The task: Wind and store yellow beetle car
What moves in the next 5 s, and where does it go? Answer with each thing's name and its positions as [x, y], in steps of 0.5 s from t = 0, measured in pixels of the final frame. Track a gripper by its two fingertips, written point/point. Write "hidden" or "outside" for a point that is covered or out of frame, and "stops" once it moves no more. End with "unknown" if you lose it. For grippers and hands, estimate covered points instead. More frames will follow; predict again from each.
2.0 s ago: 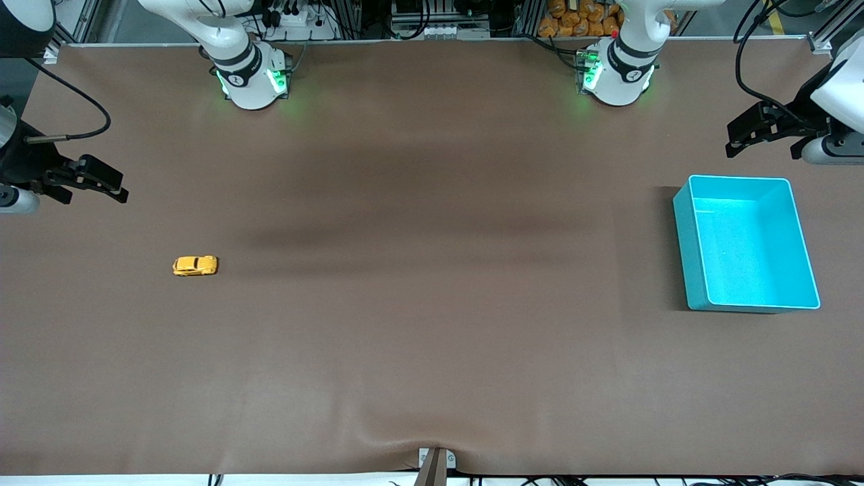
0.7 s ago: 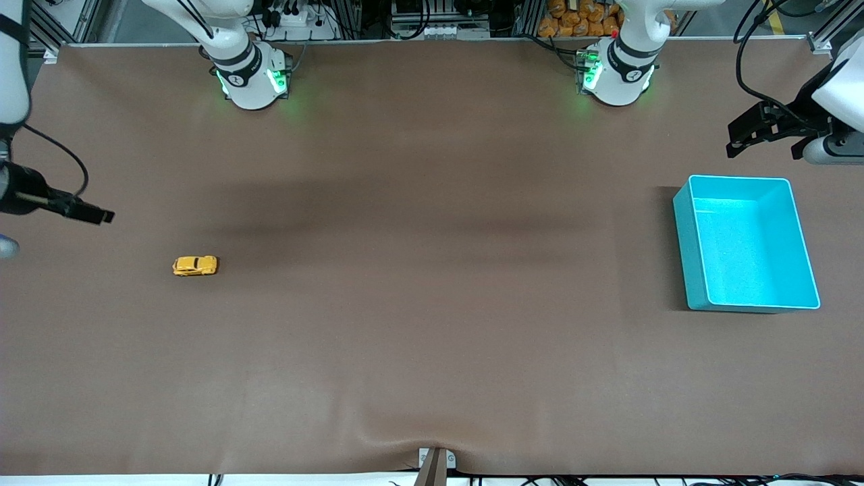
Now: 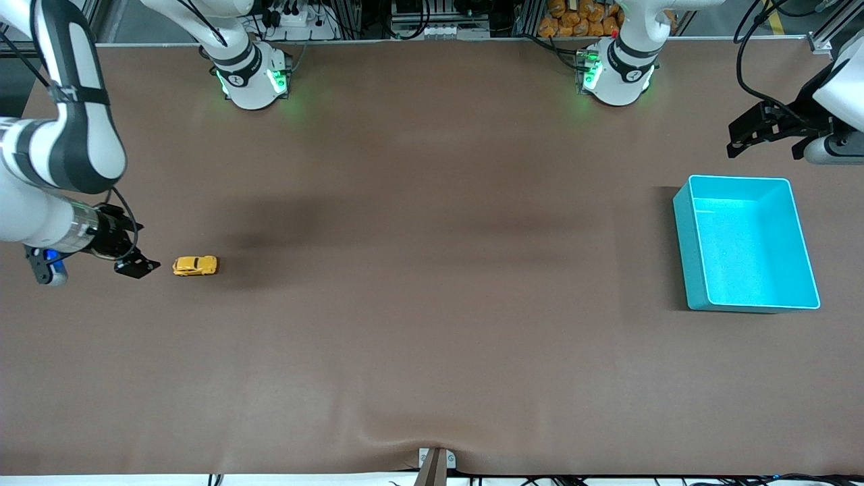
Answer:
yellow beetle toy car: [196, 266] [196, 266] [196, 266] [196, 266] [196, 266] [196, 266] [196, 266] [196, 264] [196, 263] [189, 263] [178, 262]
robot's right gripper: [138, 229]/[155, 264] [151, 230]/[152, 268] [170, 244]/[166, 279] [180, 247]/[174, 282] [188, 249]/[182, 284] [193, 247]/[187, 278] [194, 250]/[190, 273] [195, 252]/[191, 271] [194, 254]/[191, 269] [188, 254]/[184, 269] [177, 254]/[174, 269]

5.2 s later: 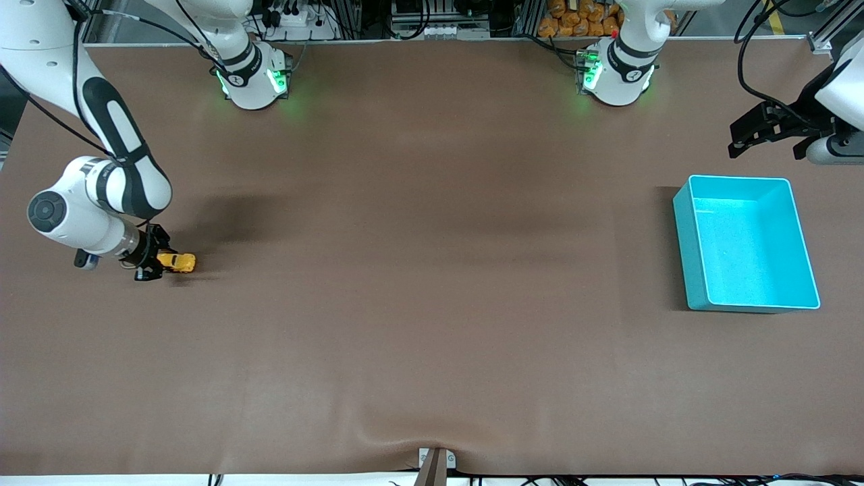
yellow beetle toy car: [174, 262] [160, 262] [145, 262] [138, 262] [134, 262] [130, 262] [165, 261] [319, 247] [501, 230] [642, 204] [650, 200]
robot's right gripper: [173, 254]/[170, 269] [157, 253]/[154, 269] [141, 253]/[138, 268] [131, 253]/[128, 269] [129, 253]/[125, 269] [128, 253]/[125, 269] [116, 242]/[111, 274] [48, 225]/[41, 268] [41, 228]/[43, 270] [33, 225]/[55, 260] [50, 221]/[90, 242]

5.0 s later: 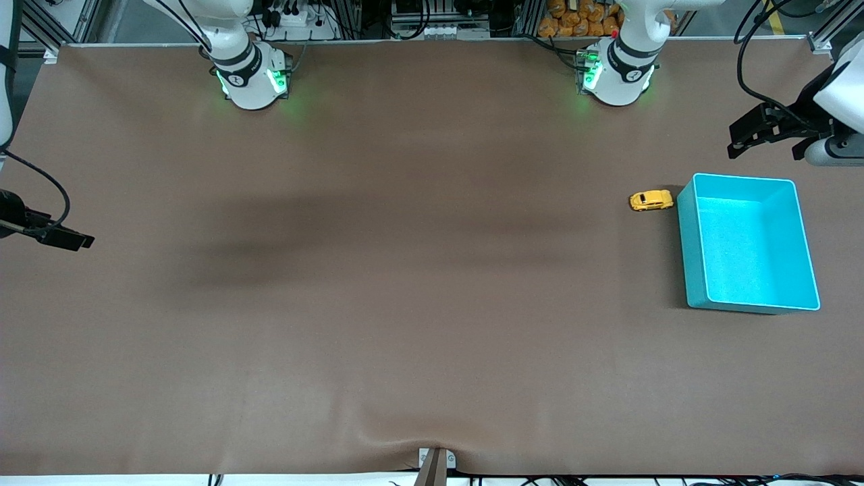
yellow beetle toy car: [651, 200] [651, 200] [651, 200] [651, 200] [651, 200] [651, 200] [651, 200] [651, 200] [644, 204] [633, 218] [662, 235]
robot's left gripper: [732, 154]/[791, 154] [717, 160]/[771, 153] [700, 176]/[745, 158] [703, 168]/[731, 140] [671, 191]/[686, 158] [656, 207]/[664, 173] [654, 209]/[657, 176] [650, 218]/[651, 186] [649, 217]/[648, 199] [622, 227]/[624, 211] [650, 247]/[656, 229]
robot's right gripper: [51, 221]/[90, 241] [76, 215]/[113, 224] [76, 209]/[123, 211] [65, 181]/[116, 180] [45, 190]/[102, 189] [46, 196]/[102, 195] [46, 199]/[103, 198] [41, 197]/[98, 196] stops

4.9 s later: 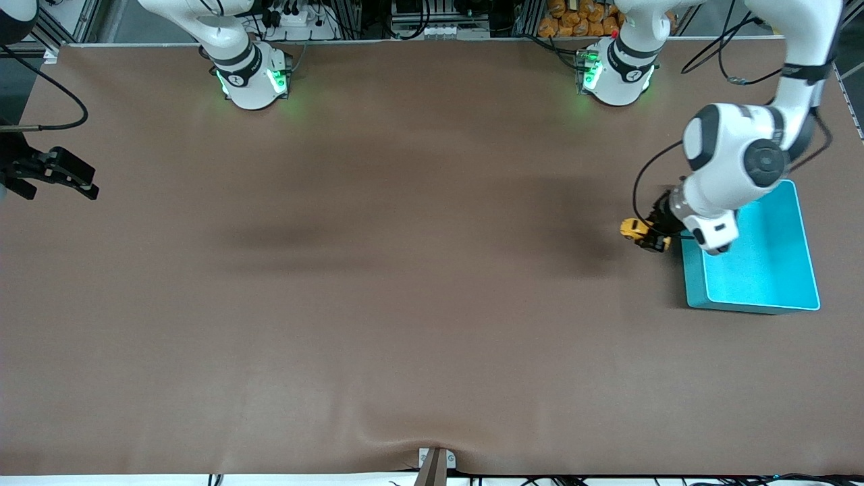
yellow beetle toy car: [644, 234] [719, 241] [749, 247] [756, 254] [750, 258] [735, 258] stops
robot's left gripper: [639, 243]/[644, 225] [704, 252]/[713, 236] [757, 249]/[774, 239] [744, 254]/[764, 250] [736, 258]/[755, 257] [727, 254]/[747, 254] [740, 259]/[780, 262] [763, 255]/[813, 260] [728, 239]/[781, 244] [712, 204]/[768, 207] [729, 156]/[788, 158]
robot's right gripper: [37, 195]/[94, 194] [40, 194]/[97, 193] [46, 192]/[102, 191] [50, 191]/[105, 192] [52, 189]/[106, 192] [53, 187]/[106, 191] [53, 187]/[106, 191] [60, 191]/[112, 195] [52, 190]/[106, 194] stops

